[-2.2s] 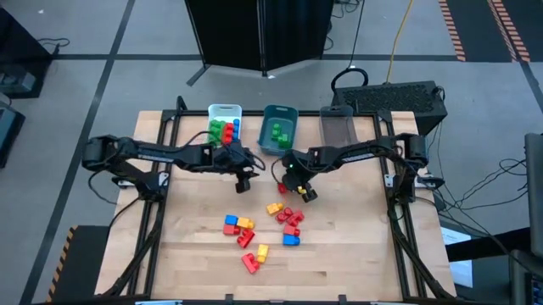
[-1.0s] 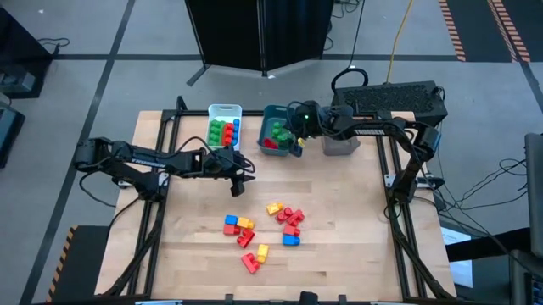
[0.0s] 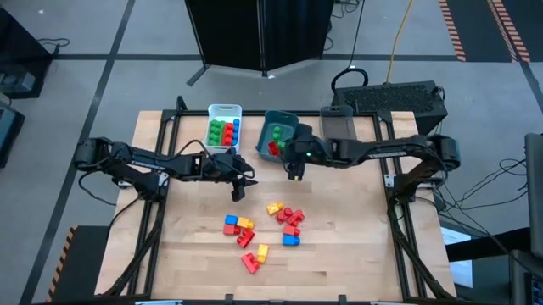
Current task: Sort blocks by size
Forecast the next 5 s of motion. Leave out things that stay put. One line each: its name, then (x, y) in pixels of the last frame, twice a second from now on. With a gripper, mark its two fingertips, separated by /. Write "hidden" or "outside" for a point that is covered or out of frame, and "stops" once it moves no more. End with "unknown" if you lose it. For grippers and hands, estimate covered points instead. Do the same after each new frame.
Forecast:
long red block: (295, 218) (295, 218) (295, 218) (295, 218) (295, 218) (295, 218) (295, 220) (292, 213) (280, 179) (277, 149) (275, 134)
robot's left gripper: (254, 171)/(256, 180) (255, 178)/(257, 188) (256, 181)/(258, 191) stops
robot's right gripper: (280, 157)/(283, 143) (290, 182)/(292, 167) (291, 200)/(290, 184) (294, 208)/(291, 192) (300, 218)/(296, 204) (297, 224)/(291, 211) (300, 225)/(295, 213) (298, 218)/(295, 210) (280, 186)/(279, 177) (273, 144)/(275, 135) (275, 136)/(279, 127)

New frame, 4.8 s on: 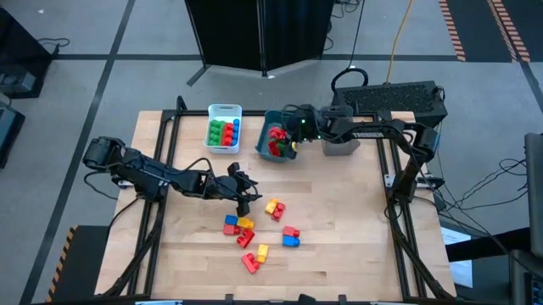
long red block: (278, 212) (278, 212) (278, 212) (278, 212) (279, 213) (278, 199) (277, 186) (276, 173) (279, 159) (282, 146) (283, 138)
robot's right gripper: (276, 140)/(279, 132) (275, 139)/(280, 128) (279, 180)/(277, 168) (279, 213)/(273, 201) (283, 219)/(277, 208) (285, 218)/(280, 210) (283, 211)/(280, 205) (277, 168)/(276, 161) (281, 130)/(283, 124) (283, 126)/(285, 119) (279, 132)/(282, 122)

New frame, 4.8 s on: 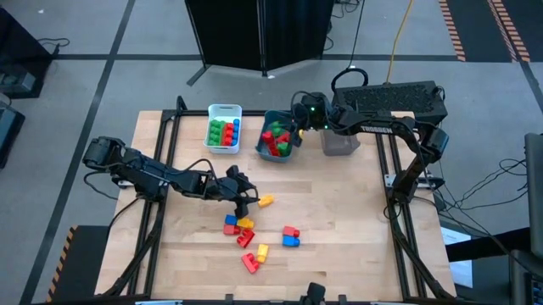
long red block: (245, 238) (245, 238) (245, 238) (245, 238) (245, 238) (247, 238) (252, 236) (257, 231) (263, 203) (273, 156) (280, 125)
robot's left gripper: (256, 188)/(258, 197) (255, 193)/(257, 202) (249, 209)/(249, 219) (243, 228)/(241, 238) (233, 243)/(231, 253) (235, 243)/(234, 253) (247, 233)/(247, 243) (247, 233)/(247, 243) (246, 234)/(245, 244) stops
robot's right gripper: (281, 125)/(285, 116) (275, 158)/(276, 148) (274, 199)/(271, 188) (261, 224)/(256, 213) (251, 241)/(245, 231) (253, 239)/(247, 229) (257, 239)/(252, 230) (259, 235)/(255, 227) (264, 211)/(260, 203) (270, 156)/(269, 147) (282, 126)/(284, 118)

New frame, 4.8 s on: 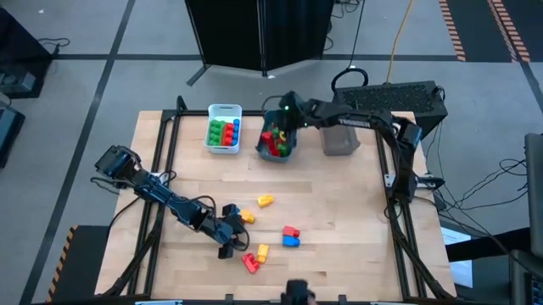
robot's left gripper: (245, 232)/(244, 242) (243, 232)/(242, 242) (240, 235)/(239, 245) (238, 246)/(236, 257) (244, 249)/(239, 260) (254, 247)/(247, 265) (254, 248)/(246, 267) (253, 255)/(242, 272) (255, 261)/(243, 278) (258, 265)/(250, 275) (260, 255)/(256, 262)
robot's right gripper: (279, 129)/(280, 121) (281, 128)/(283, 118) (277, 133)/(279, 122) (287, 171)/(286, 160) (293, 203)/(293, 192) (298, 226)/(297, 214) stops

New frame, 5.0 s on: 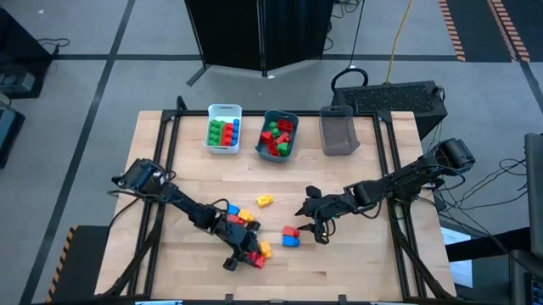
long red block: (255, 258) (264, 240) (273, 221) (282, 202) (283, 195) (292, 203) (307, 217) (307, 217) (306, 212) (293, 181) (277, 143)
robot's left gripper: (260, 255)/(256, 262) (275, 243)/(272, 251) (284, 214)/(283, 223) (287, 198)/(287, 206) (289, 182)/(289, 189) (289, 173)/(289, 180) (283, 172)/(283, 179) (281, 166)/(282, 173) (279, 165)/(280, 172) (259, 154)/(260, 162) (255, 156)/(257, 164)
robot's right gripper: (297, 228)/(295, 216) (297, 228)/(296, 215) (290, 215)/(290, 204) (285, 208)/(284, 194) (285, 192)/(286, 178) (285, 188)/(286, 175) (298, 213)/(295, 197) (306, 223)/(305, 208) (306, 220)/(305, 212) (289, 188)/(289, 179) (272, 146)/(274, 138)

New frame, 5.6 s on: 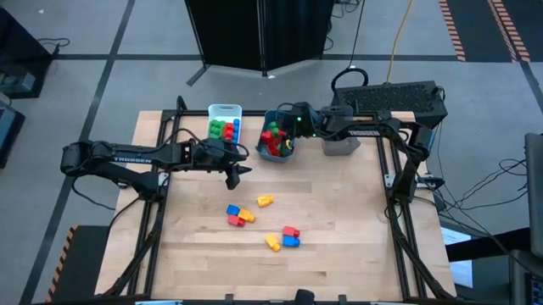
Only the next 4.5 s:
robot's left gripper: (246, 160)/(249, 167) (246, 160)/(249, 167) (245, 161)/(248, 168) (249, 162)/(251, 170) (250, 172)/(252, 180) (251, 182)/(253, 190) stops
robot's right gripper: (274, 135)/(279, 124) (275, 141)/(278, 128) (290, 181)/(289, 167) (294, 216)/(292, 201) (293, 239)/(290, 225) (291, 242)/(289, 228) (290, 234)/(289, 220) (297, 229)/(297, 215) (293, 229)/(294, 216) (291, 224)/(291, 216)

